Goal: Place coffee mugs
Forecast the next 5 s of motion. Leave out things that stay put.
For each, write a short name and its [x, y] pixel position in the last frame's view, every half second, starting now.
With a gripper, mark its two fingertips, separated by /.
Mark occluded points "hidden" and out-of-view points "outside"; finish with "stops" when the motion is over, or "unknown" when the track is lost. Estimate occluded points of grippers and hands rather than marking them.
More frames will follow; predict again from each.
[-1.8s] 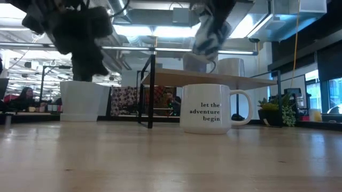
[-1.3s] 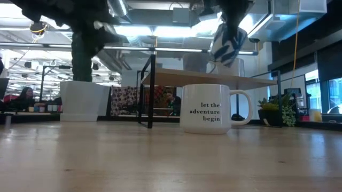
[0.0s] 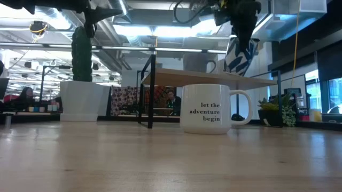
blue and white leaf-patterned mug: [239, 57] [239, 57] [235, 55] [229, 54] [225, 54] [220, 55] [218, 55] stops
robot's right gripper: [243, 52]/[243, 52] [242, 51]/[242, 51] [242, 52]/[242, 52] [235, 51]/[234, 51] [233, 52]/[233, 52] [226, 48]/[225, 49] [219, 46]/[217, 48] [212, 45]/[211, 46] [207, 42]/[206, 43] [213, 20]/[212, 22] [236, 24]/[230, 27]

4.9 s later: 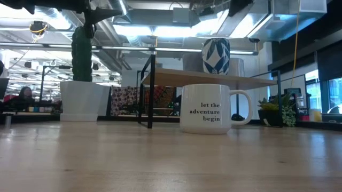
white mug with black lettering: [209, 109] [209, 109] [209, 109] [224, 82] [237, 64] [247, 59] [255, 55] [253, 56] [252, 59] [252, 61] [256, 61]
robot's right gripper: [235, 13]/[230, 17] [226, 65]/[216, 65] [227, 97]/[216, 96] [227, 100]/[227, 100] [273, 44]/[273, 44] [266, 44]/[266, 44] [265, 49]/[265, 49] [264, 51]/[264, 51] [264, 53]/[264, 53] [263, 55]/[263, 55] [264, 56]/[264, 56]

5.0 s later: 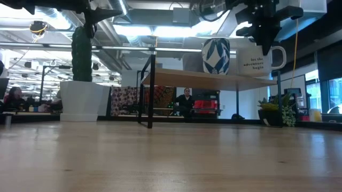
robot's right gripper: [264, 56]/[264, 56] [264, 55]/[264, 55] [257, 55]/[257, 55] [255, 56]/[255, 56] [246, 56]/[246, 56] [243, 60]/[243, 60] [239, 59]/[243, 59] [233, 48]/[237, 49] [253, 43]/[254, 44] [274, 59]/[274, 59] [261, 62]/[261, 62]

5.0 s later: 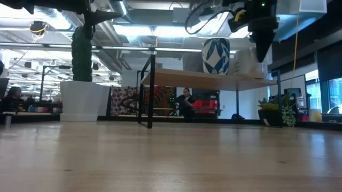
pink mug: hidden hidden hidden hidden hidden hidden [287, 41] [228, 31] [174, 23] [181, 50] [178, 56]
robot's left gripper: [123, 17]/[123, 4] [123, 18]/[123, 4] [121, 9]/outside [118, 0]/outside [118, 2]/outside [118, 2]/outside [119, 2]/outside [119, 4]/outside [120, 6]/outside [121, 9]/outside [122, 12]/outside
robot's right gripper: [261, 62]/[261, 62] [256, 63]/[256, 63] [337, 19]/[330, 25] outside outside outside outside [222, 15]/[222, 16] [185, 14]/[185, 14] [192, 43]/[192, 43] [191, 52]/[191, 52]

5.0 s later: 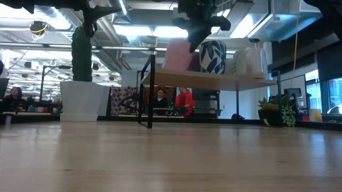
pink mug: [178, 56] [176, 55] [173, 58] [172, 58] [172, 59] [170, 59] stops
robot's left gripper: [122, 12]/outside [122, 13]/outside [122, 12]/outside [122, 12]/outside [122, 13]/outside [122, 13]/outside outside outside outside outside outside
robot's right gripper: [191, 52]/[191, 52] [190, 52]/[189, 52] [183, 50]/[177, 47] [182, 24]/[178, 22] [183, 44]/[183, 44] [178, 53]/[178, 53] [177, 50]/[177, 50] [184, 17]/[184, 17] [197, 14]/[189, 16] [194, 10]/[187, 13] [195, 5]/[187, 9]

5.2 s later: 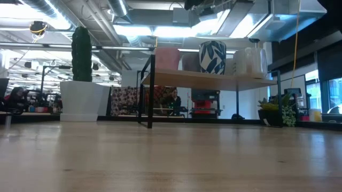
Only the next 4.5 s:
mint green mug: hidden hidden [3, 89] [104, 70] [129, 76] [140, 82] [134, 86] [136, 85] [131, 91] [131, 99]
robot's left gripper: outside outside outside [99, 68]/[98, 68] [113, 81]/[111, 81] [124, 84]/[122, 84] [116, 88]/[111, 88] [119, 87]/[114, 88] [108, 84]/[100, 83] [125, 82]/[104, 82]
robot's right gripper: [195, 6]/[188, 9] [197, 6]/[189, 10] [199, 6]/[191, 10] outside outside outside outside outside outside outside

